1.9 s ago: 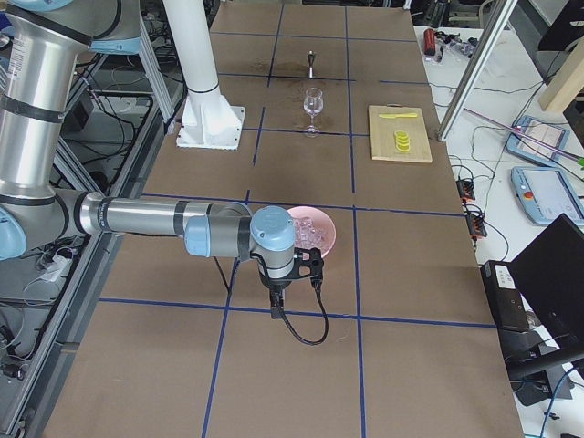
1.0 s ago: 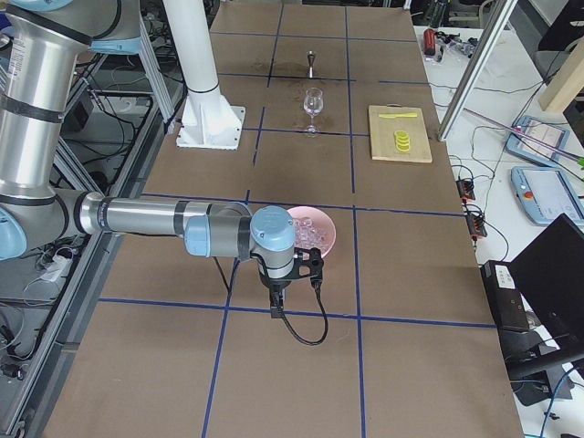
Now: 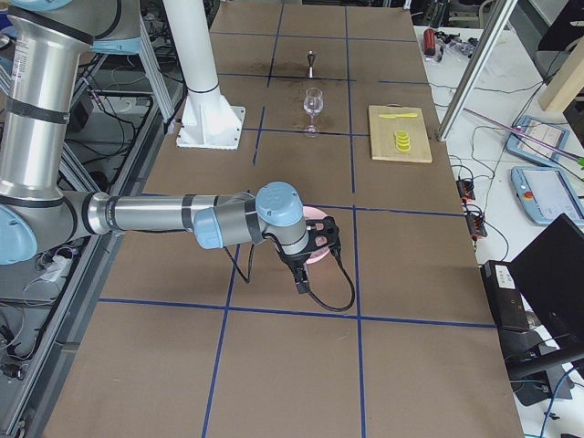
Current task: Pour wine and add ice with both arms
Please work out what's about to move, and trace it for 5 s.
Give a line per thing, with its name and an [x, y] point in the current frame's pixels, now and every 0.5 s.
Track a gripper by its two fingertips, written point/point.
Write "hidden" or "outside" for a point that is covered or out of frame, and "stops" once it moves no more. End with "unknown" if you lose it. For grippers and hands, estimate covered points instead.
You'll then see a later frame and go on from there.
robot's left gripper: outside outside outside [339, 10]/[331, 15] [335, 29]/[329, 36] [324, 42]/[320, 50] [318, 49]/[314, 58] [315, 55]/[312, 64] [315, 60]/[312, 69] [313, 66]/[311, 71] [312, 67]/[310, 72]
robot's right gripper: [299, 256]/[305, 287] [307, 249]/[314, 280] stops

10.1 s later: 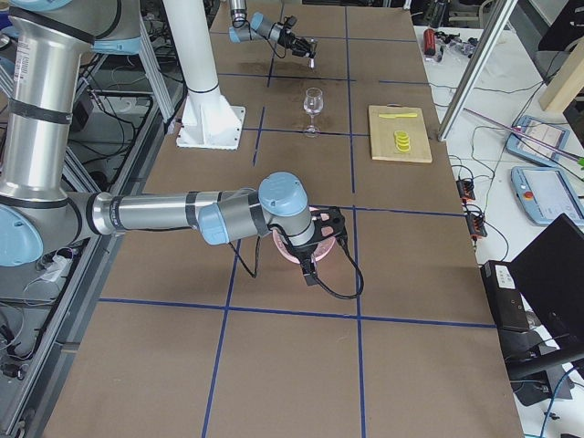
steel jigger: [312, 53] [308, 55] [304, 57] [300, 59] [300, 69] [300, 78] [302, 80] stops
robot's left gripper: [314, 58]/[313, 60] [313, 53]/[311, 56] [304, 58]/[301, 60] [304, 65]/[300, 67] [305, 78]/[300, 80] [303, 86]/[299, 88] [306, 85]/[302, 86] stops
robot's right gripper: [307, 249]/[314, 279] [307, 249]/[314, 279] [307, 250]/[314, 280] [305, 251]/[312, 282] [301, 255]/[308, 286] [299, 258]/[304, 289] [298, 260]/[303, 291] [297, 261]/[302, 292] [296, 262]/[300, 293] stops

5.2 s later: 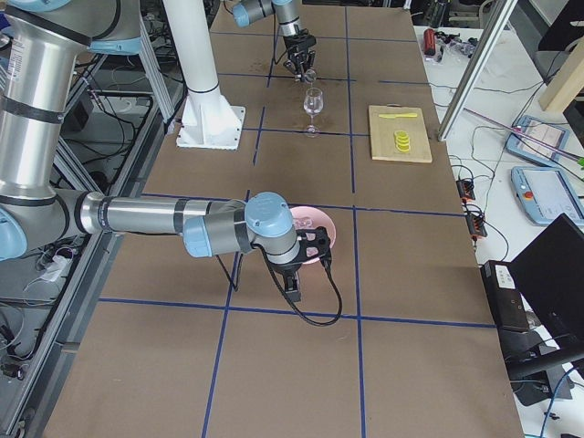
steel jigger: [306, 77] [307, 77] [308, 77] [308, 77] [309, 78] [310, 79] [310, 79] [310, 79] [311, 79] [312, 76] [316, 66]
robot's left gripper: [307, 82]/[303, 84] [307, 81]/[302, 83] [306, 78]/[302, 81] [307, 82]/[303, 84] [308, 83]/[304, 85] [307, 81]/[303, 83] [309, 80]/[304, 83] [310, 78]/[306, 81] [310, 78]/[306, 81] [311, 77]/[306, 79] [311, 69]/[307, 72]

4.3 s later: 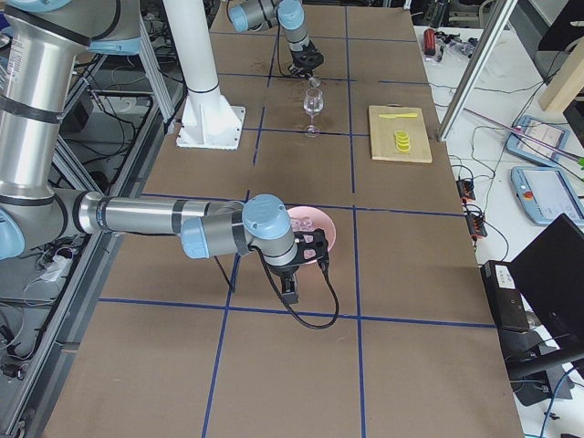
steel jigger: [311, 79] [314, 70] [317, 60] [321, 51] [327, 42] [322, 48] [317, 54] [312, 60] [309, 64] stops
robot's left gripper: [310, 78]/[306, 80] [310, 72]/[306, 75] [319, 62]/[314, 65] [322, 57]/[318, 60] [330, 48]/[328, 51] [332, 45]/[331, 48] [321, 56]/[320, 58] [313, 66]/[312, 68] [311, 68]/[310, 70] stops

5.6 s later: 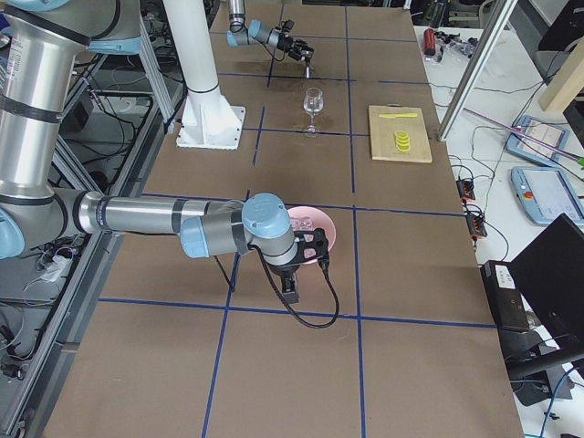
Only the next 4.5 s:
robot's left gripper: [314, 53]/[310, 61] [315, 46]/[310, 53] [318, 40]/[310, 49] [345, 31]/[334, 44] [368, 8]/[356, 20] outside outside outside stops
robot's right gripper: [292, 265]/[295, 297] [292, 264]/[295, 297] [292, 264]/[295, 296] [292, 264]/[296, 296] [291, 265]/[295, 297] [291, 266]/[294, 298] [291, 265]/[295, 297] [293, 261]/[297, 293] [305, 233]/[304, 264] [316, 208]/[313, 235]

